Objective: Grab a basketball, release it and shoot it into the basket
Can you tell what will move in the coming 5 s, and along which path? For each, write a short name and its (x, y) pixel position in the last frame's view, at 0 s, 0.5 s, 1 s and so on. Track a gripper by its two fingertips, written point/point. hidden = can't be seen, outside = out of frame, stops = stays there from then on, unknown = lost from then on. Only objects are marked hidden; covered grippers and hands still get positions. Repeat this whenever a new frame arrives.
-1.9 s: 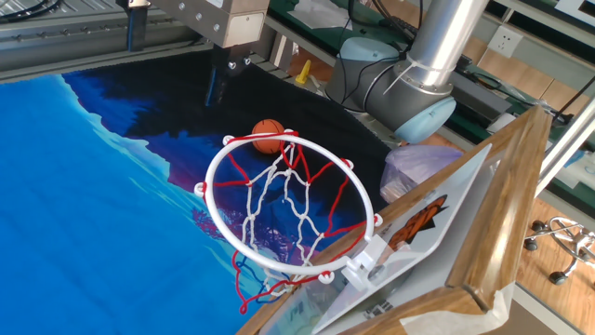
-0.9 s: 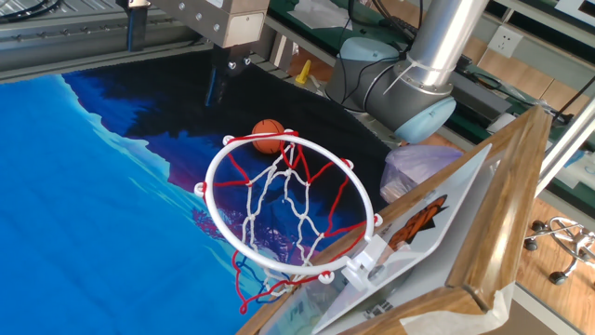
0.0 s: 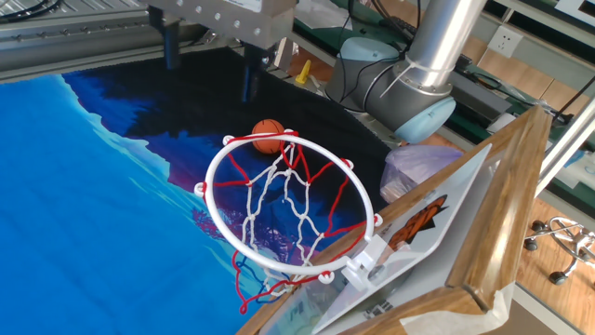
two-finger robot gripper: (173, 68)/(248, 102) (191, 78)/(244, 100) (197, 77)/(216, 85) (194, 85)/(201, 87) (186, 92)/(193, 94) (168, 98)/(176, 100) (153, 108)/(162, 111) (159, 123)/(167, 125) (198, 128)/(205, 131) (236, 126)/(243, 128) (228, 128)/(234, 129)

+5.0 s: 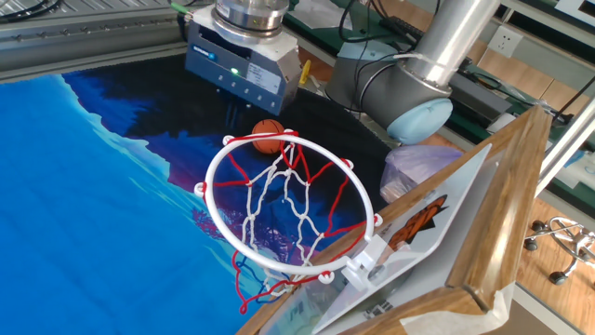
two-finger robot gripper: (228, 128)/(234, 129) (233, 133)/(242, 135) (230, 122)/(268, 129) (229, 118)/(284, 129) (240, 121)/(292, 134) (245, 119)/(294, 136) (245, 126)/(290, 144) (247, 133)/(285, 148) (250, 133)/(283, 146) (250, 132)/(283, 144) (245, 126)/(280, 138)

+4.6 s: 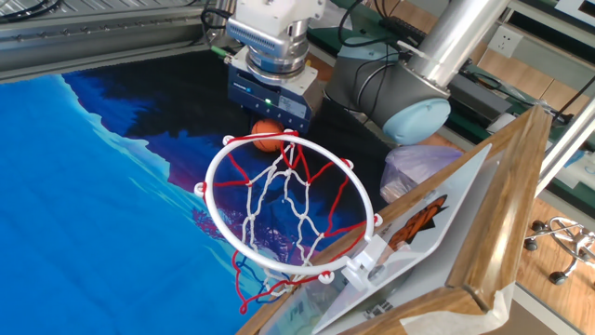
small orange basketball: (269, 135) (263, 128) (257, 122) (244, 116) (233, 114) (228, 114) (224, 111) (236, 90) (252, 66) (294, 64) (293, 97)
two-finger robot gripper: (250, 131)/(283, 143) (243, 125)/(279, 136) (237, 118)/(275, 129) (222, 113)/(262, 124) (211, 111)/(254, 124) (205, 109)/(248, 124) (201, 106)/(244, 122) (209, 86)/(261, 105) (221, 63)/(283, 83) (257, 68)/(331, 76) (249, 105)/(337, 110)

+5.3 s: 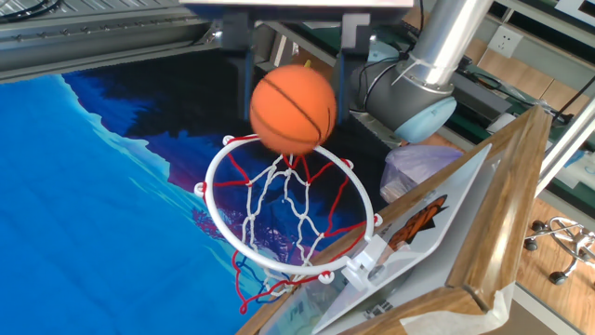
small orange basketball: (293, 110) (301, 138) (305, 154) (306, 154) (187, 127) (69, 99) (117, 120) (199, 172) (288, 223) (334, 227) (355, 219)
two-finger robot gripper: (246, 120)/(339, 124) (257, 149)/(345, 149) (264, 165)/(346, 162) (267, 166)/(345, 163) (260, 151)/(352, 149) (254, 137)/(360, 135) (234, 92)/(321, 93) (229, 75)/(290, 80) (242, 92)/(281, 98) (256, 105)/(278, 108) (265, 108)/(271, 109)

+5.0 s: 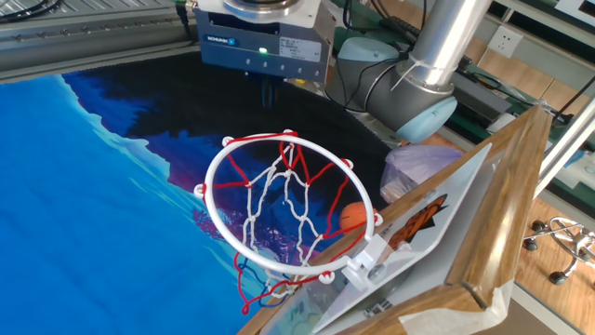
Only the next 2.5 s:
two-finger robot gripper: (265, 108)/(271, 109) (248, 113)/(256, 114) (230, 117)/(238, 118) (216, 119)/(224, 121) (211, 121)/(219, 123) (210, 124)/(218, 126)

